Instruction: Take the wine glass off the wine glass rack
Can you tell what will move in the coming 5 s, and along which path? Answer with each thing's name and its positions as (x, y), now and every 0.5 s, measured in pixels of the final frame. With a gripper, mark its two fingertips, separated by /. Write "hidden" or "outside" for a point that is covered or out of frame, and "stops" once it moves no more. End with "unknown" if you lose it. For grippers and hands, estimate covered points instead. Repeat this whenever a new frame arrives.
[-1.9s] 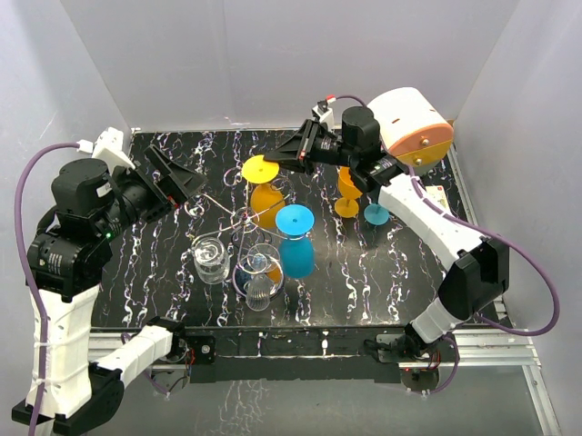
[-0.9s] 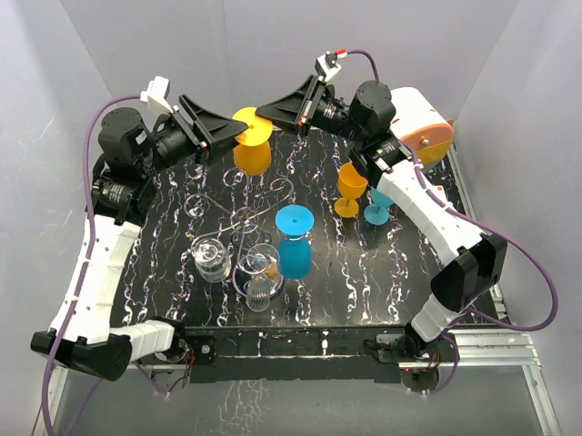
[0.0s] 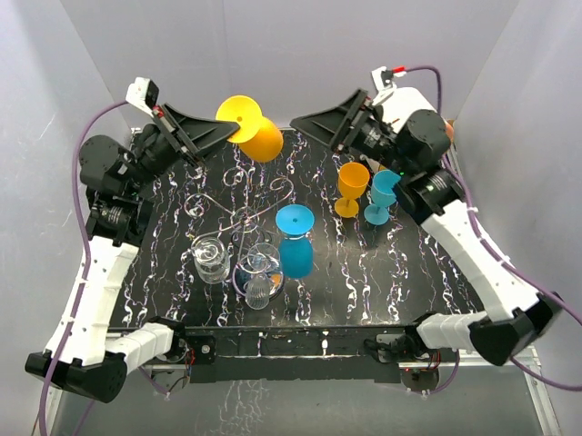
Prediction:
yellow plastic wine glass: (256, 134) (251, 118) (252, 119) (263, 131) (356, 128) (431, 168) (432, 213) (417, 222) (421, 214) (418, 208) (416, 204)
robot's left gripper: (238, 125)/(238, 125) (210, 119)/(209, 119) (202, 126)/(202, 126) (200, 133)/(194, 132) (228, 156)/(200, 145) (216, 158)/(210, 149) (216, 169)/(219, 158) (202, 173)/(207, 164) (200, 180)/(208, 170) (198, 183)/(205, 174) (199, 184)/(205, 175)
robot's right gripper: (291, 121)/(299, 127) (305, 118)/(299, 118) (298, 119)/(288, 119) (302, 125)/(301, 125) (360, 134)/(359, 133) (445, 180)/(447, 180) (421, 218)/(422, 218) (407, 211)/(408, 211) (409, 205)/(410, 205) (408, 198)/(411, 199) (403, 172)/(428, 180)

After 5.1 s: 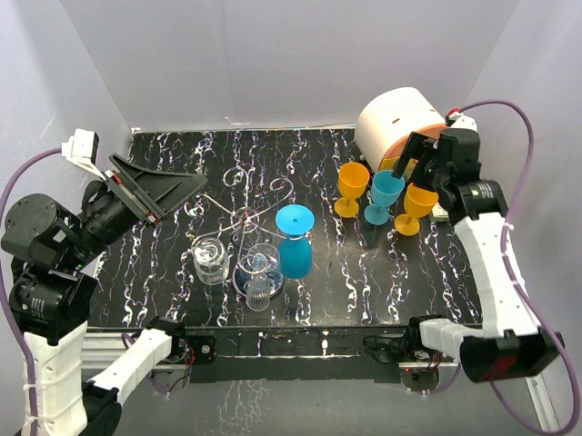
robot's left gripper: (199, 185)/(206, 176) (203, 188)/(209, 178) (205, 189)/(211, 180) (207, 191)/(211, 181) (206, 192)/(210, 182) (206, 192)/(210, 182) (206, 192)/(209, 183) (205, 193)/(210, 184) (205, 195)/(210, 185) stops
robot's right gripper: (395, 165)/(427, 176) (329, 185)/(342, 202) (305, 204)/(310, 213) (304, 209)/(305, 211) (303, 207)/(305, 210) (301, 208)/(302, 211) (301, 209)/(301, 209) (301, 211)/(301, 211) (306, 214)/(306, 215) (306, 219)/(307, 219) (296, 216)/(297, 216)

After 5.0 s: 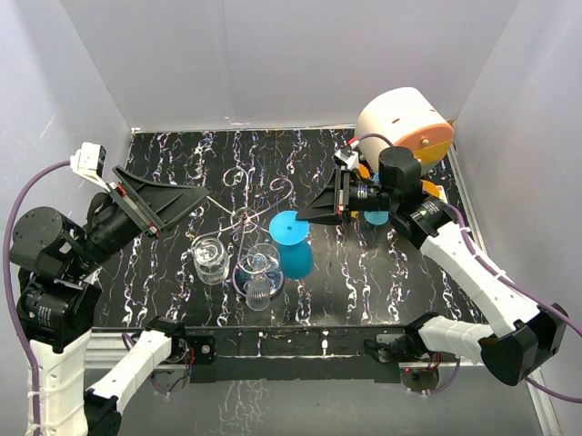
blue plastic wine glass: (294, 249) (288, 231) (299, 215) (315, 185) (310, 162) (306, 141) (311, 145) (324, 154) (335, 151) (328, 146) (321, 150)
robot's left gripper: (203, 197)/(207, 188) (202, 198)/(208, 189) (201, 198)/(207, 189) (234, 157)/(236, 139) (254, 137)/(253, 119) (299, 149)/(303, 137) (305, 142)/(306, 137) (318, 144)/(318, 144) (320, 138)/(320, 138) (294, 140)/(294, 140) (271, 149)/(271, 149)
robot's right gripper: (297, 216)/(297, 216) (293, 199)/(293, 200) (306, 191)/(306, 192) (330, 154)/(331, 155) (328, 121)/(328, 121) (323, 121)/(323, 121) (330, 125)/(330, 125) (336, 132)/(338, 135) (390, 158)/(403, 158) (361, 161)/(372, 164) (350, 167)/(344, 157)

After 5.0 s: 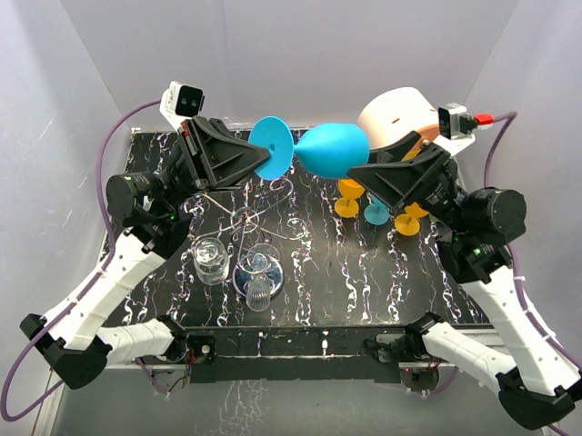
blue plastic wine glass: (321, 150) (349, 167) (400, 138) (370, 180) (358, 231) (351, 222) (347, 216) stops
robot's left gripper: (271, 150)/(270, 150) (283, 162)/(260, 157) (228, 169)/(212, 168) (216, 172)/(212, 168) (219, 172)/(216, 168) (214, 175)/(212, 170) (212, 177)/(210, 171) (202, 182)/(197, 177) (201, 184)/(198, 179) (208, 188)/(207, 182) (209, 188)/(207, 182)
robot's right gripper: (349, 167)/(343, 157) (373, 179)/(372, 178) (421, 145)/(421, 145) (359, 189)/(360, 188) (349, 229)/(350, 229) (336, 218)/(338, 217) (338, 215)/(339, 215) (327, 208)/(348, 203) (336, 220)/(366, 219) (317, 242)/(328, 253) (300, 243)/(310, 255)

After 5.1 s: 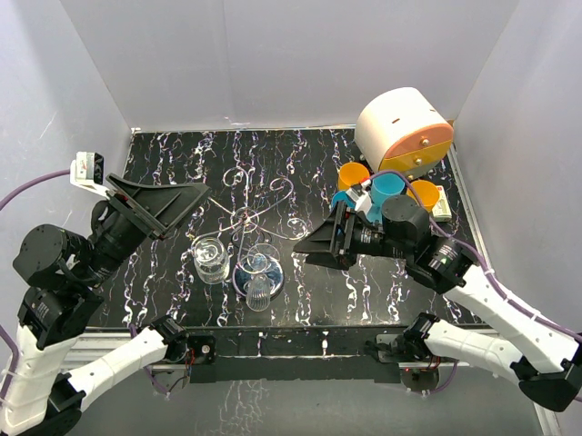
clear ribbed champagne flute: (259, 282) (259, 282) (259, 282) (259, 282) (262, 280) (267, 278) (266, 279) (260, 280) (253, 277) (253, 267) (259, 261)
robot's left gripper: (209, 189)/(208, 182) (210, 190)/(209, 183) (210, 190)/(208, 183) (209, 192)/(208, 184) (206, 193)/(204, 186) (206, 193)/(204, 186) (205, 193)/(203, 186) (203, 194)/(200, 187) stops
robot's right gripper: (295, 247)/(305, 258) (283, 251)/(290, 257) (276, 255)/(281, 257) (270, 256)/(274, 258) (268, 253)/(270, 255) (272, 253)/(273, 254) (272, 257)/(273, 257) (263, 258)/(264, 259) (257, 255)/(257, 256) (261, 241)/(261, 242) (269, 236)/(269, 236)

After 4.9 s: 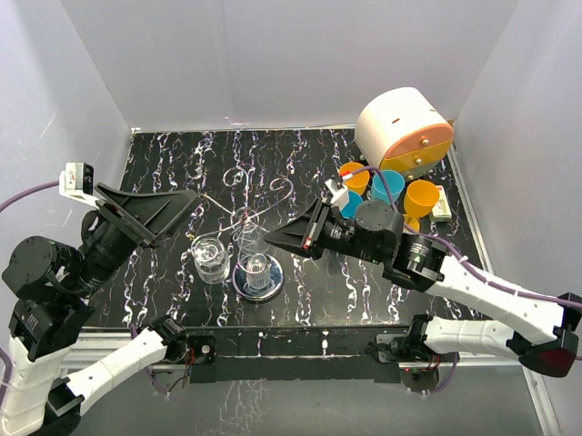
clear ribbed champagne flute: (256, 261) (269, 261) (301, 255) (327, 231) (331, 212) (334, 211) (334, 210) (331, 205) (326, 194) (308, 181) (303, 182)
robot's left gripper: (200, 196)/(197, 189) (204, 195)/(202, 187) (254, 187)/(262, 175) (297, 191)/(305, 180) (317, 198)/(322, 192) (329, 208)/(333, 205) (331, 204)/(333, 203) (331, 201)/(331, 201) (318, 197)/(318, 197) (263, 188)/(263, 188) (234, 208)/(234, 208)
robot's right gripper: (265, 237)/(265, 237) (282, 236)/(282, 237) (312, 242)/(312, 242) (353, 210)/(353, 211) (343, 198)/(344, 199) (347, 196)/(347, 197) (346, 198)/(347, 198) (343, 198)/(344, 199) (343, 192)/(351, 198) (354, 186)/(357, 188) (347, 188)/(347, 181)

